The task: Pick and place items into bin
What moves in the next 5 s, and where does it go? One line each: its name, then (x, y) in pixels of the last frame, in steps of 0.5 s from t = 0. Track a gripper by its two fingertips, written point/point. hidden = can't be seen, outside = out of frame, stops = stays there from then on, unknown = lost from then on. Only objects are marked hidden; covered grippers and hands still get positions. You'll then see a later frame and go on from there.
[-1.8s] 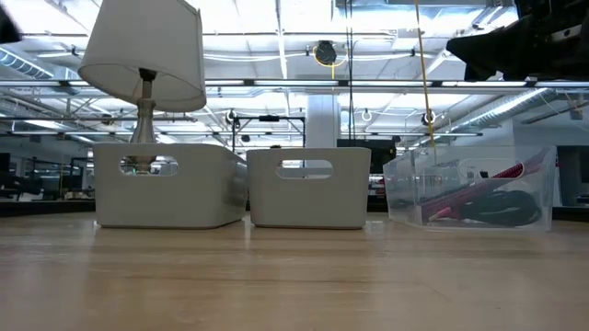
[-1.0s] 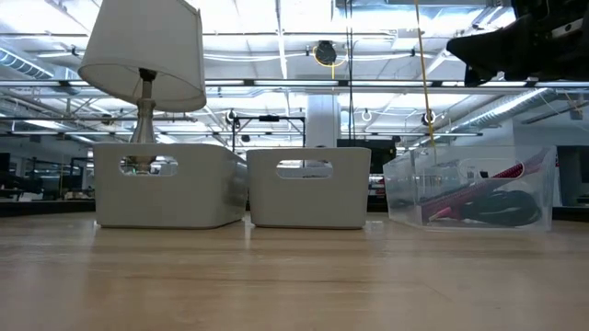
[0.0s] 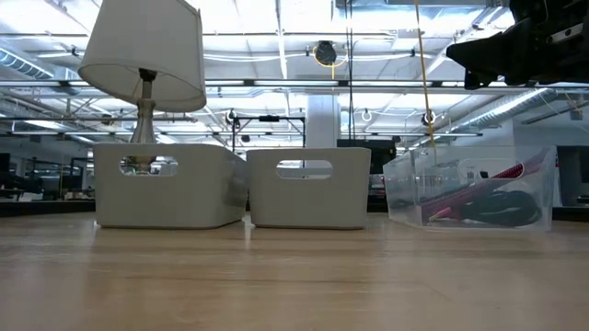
green and white bar-shaped item: hidden hidden (196, 104) (183, 157) (174, 173) hidden hidden hidden hidden hidden hidden
robot's left gripper: outside (54, 47)/(52, 45) (179, 103)/(179, 103) (174, 150)/(175, 149) (162, 162)/(163, 161) (156, 163)/(165, 160) (187, 82)/(191, 77) (187, 11)/(186, 10) (226, 27)/(226, 27) (175, 70)/(174, 69) (176, 76)/(176, 76)
robot's right gripper: (450, 48)/(450, 48) (450, 43)/(450, 43) (451, 31)/(451, 31) (450, 39)/(450, 39) (450, 41)/(450, 41) (450, 42)/(450, 42) (450, 52)/(450, 52) (446, 49)/(446, 49) (457, 70)/(457, 70) (456, 80)/(456, 80) (522, 76)/(522, 76)

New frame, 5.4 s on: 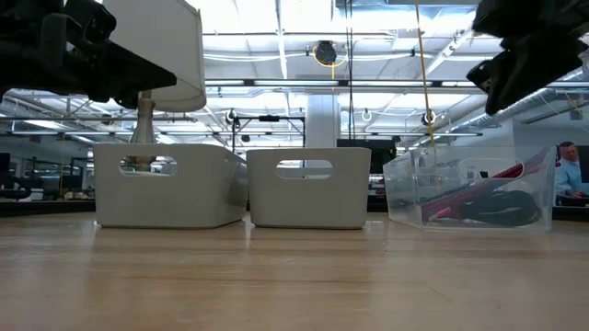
red cable bundle: (481, 188) (481, 188) (481, 188) (481, 188) (477, 187) (465, 182) (466, 183) (469, 185) (472, 187) (473, 188) (468, 184)
robot's left gripper: (177, 77)/(175, 75) (177, 81)/(175, 79) (176, 88)/(174, 86) stops
robot's right gripper: (497, 102)/(490, 106) (525, 123)/(503, 131) (556, 117)/(529, 125) (554, 147)/(525, 152) (531, 154)/(519, 155) (514, 147)/(513, 147) (476, 123)/(476, 123) (460, 96)/(460, 96) (474, 121)/(451, 125) (490, 171)/(463, 172) (483, 182)/(470, 180)

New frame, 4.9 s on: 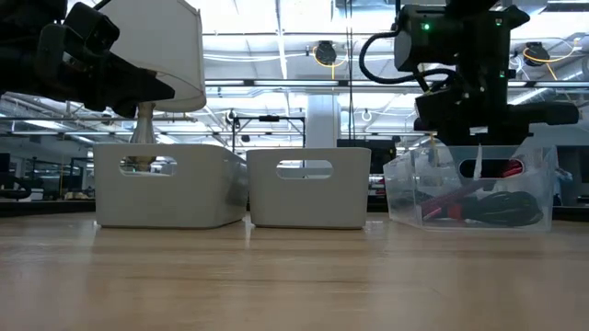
red cable bundle: (472, 188) (452, 170) (442, 155) (440, 181) (442, 198) (444, 204) stops
robot's left gripper: (175, 91)/(173, 89) (175, 91)/(173, 89) (175, 91)/(173, 89) (175, 91)/(173, 89) (178, 85)/(176, 84) (179, 94)/(179, 94) (177, 74)/(177, 74) (182, 80)/(182, 80) (149, 72)/(149, 72) (135, 79)/(135, 79) (129, 70)/(129, 70)
robot's right gripper: (488, 183)/(469, 180) (464, 164)/(463, 164) (452, 140)/(451, 139) (450, 152)/(447, 151) (444, 124)/(431, 123) (435, 74)/(435, 74) (449, 76)/(449, 76) (445, 89)/(445, 89) (454, 82)/(454, 82) (462, 82)/(462, 82) (467, 73)/(467, 73)

